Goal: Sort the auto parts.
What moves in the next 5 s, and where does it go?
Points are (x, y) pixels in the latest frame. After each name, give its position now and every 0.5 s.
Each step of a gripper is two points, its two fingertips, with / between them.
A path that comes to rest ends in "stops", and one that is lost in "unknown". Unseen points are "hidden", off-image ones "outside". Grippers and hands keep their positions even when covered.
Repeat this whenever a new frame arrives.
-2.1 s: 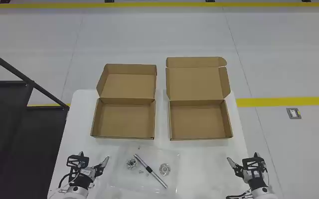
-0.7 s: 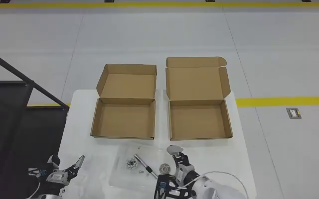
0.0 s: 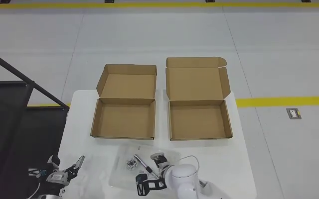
round metal flange: (165, 169) hidden hidden hidden (154, 151) (162, 139) (175, 119) (188, 117) stops
robot's right gripper: (160, 183)/(155, 152) (161, 176)/(158, 161) (165, 176)/(163, 161) (166, 170)/(165, 168) (155, 167)/(155, 164) (158, 142)/(158, 139) (170, 114)/(172, 112) (189, 117)/(192, 115) (174, 124)/(192, 107) (162, 169)/(174, 138) (157, 173)/(168, 142)

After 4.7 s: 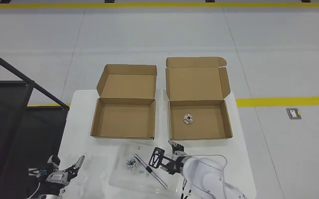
metal shaft with black band: (151, 171) (151, 171) (151, 171) (151, 170) (151, 166) (152, 161) (175, 134) (198, 107) (205, 119) stops
robot's left gripper: (53, 156)/(85, 157) (53, 156)/(85, 157) (53, 156)/(85, 157) (53, 156)/(85, 157) (53, 156)/(85, 157) (53, 156)/(85, 157) (53, 156)/(85, 157) (53, 156)/(85, 157) (53, 156)/(85, 157) (50, 154)/(83, 155) (69, 143)/(101, 169)
robot's right gripper: (161, 170)/(173, 139) (150, 178)/(159, 151) (147, 175)/(153, 161) (144, 174)/(151, 162) (147, 170)/(152, 162) (150, 157)/(150, 157) (167, 124)/(167, 123) (194, 106)/(195, 105) (203, 118)/(204, 117) (190, 124)/(207, 106) (174, 168)/(186, 131)

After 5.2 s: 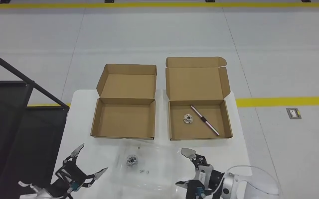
metal hub with holes: (132, 161) (132, 161) (132, 161) (132, 161) (132, 161) (132, 161) (132, 161) (131, 157) (102, 129) (92, 121) (109, 117)
robot's left gripper: (81, 142)/(109, 170) (95, 145)/(114, 179) (112, 149)/(118, 187) (123, 154)/(125, 193) (127, 148)/(128, 183) (131, 146)/(133, 179) (132, 150)/(135, 177) (134, 151)/(136, 164) (97, 124)/(106, 136) (85, 117)/(96, 125) (107, 108)/(116, 117)

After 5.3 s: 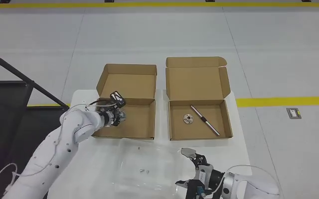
robot's left gripper: (117, 109)/(125, 118) (121, 110)/(132, 123) (109, 91)/(127, 114) (133, 134)/(132, 174) (139, 148)/(135, 188) (141, 153)/(138, 180) (138, 150)/(139, 181) (143, 156)/(142, 178) (145, 161)/(145, 175) (144, 164)/(144, 176) (143, 167)/(143, 167)

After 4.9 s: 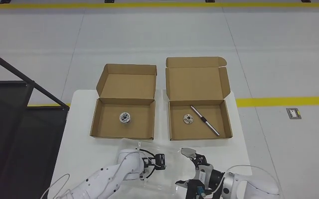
robot's left gripper: (143, 168)/(143, 169) (140, 156)/(140, 156) (128, 146)/(128, 147) (127, 133)/(127, 134) (130, 116)/(130, 117) (141, 116)/(141, 116) (141, 103)/(153, 120) (147, 123)/(156, 154) (147, 140)/(154, 173) (148, 149)/(160, 180) (148, 157)/(159, 177)

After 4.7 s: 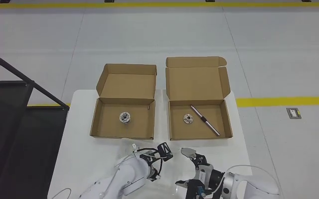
small nut: hidden hidden hidden hidden hidden hidden (132, 156) (127, 146) (118, 130) hidden hidden
robot's left gripper: (147, 151)/(161, 180) (147, 159)/(156, 177) (147, 163)/(153, 177) (145, 167)/(152, 180) (146, 169)/(150, 175) (149, 167)/(149, 167) (136, 156)/(137, 157) (128, 149)/(128, 149) (118, 130)/(118, 130) (128, 124)/(128, 124) (137, 121)/(138, 122)

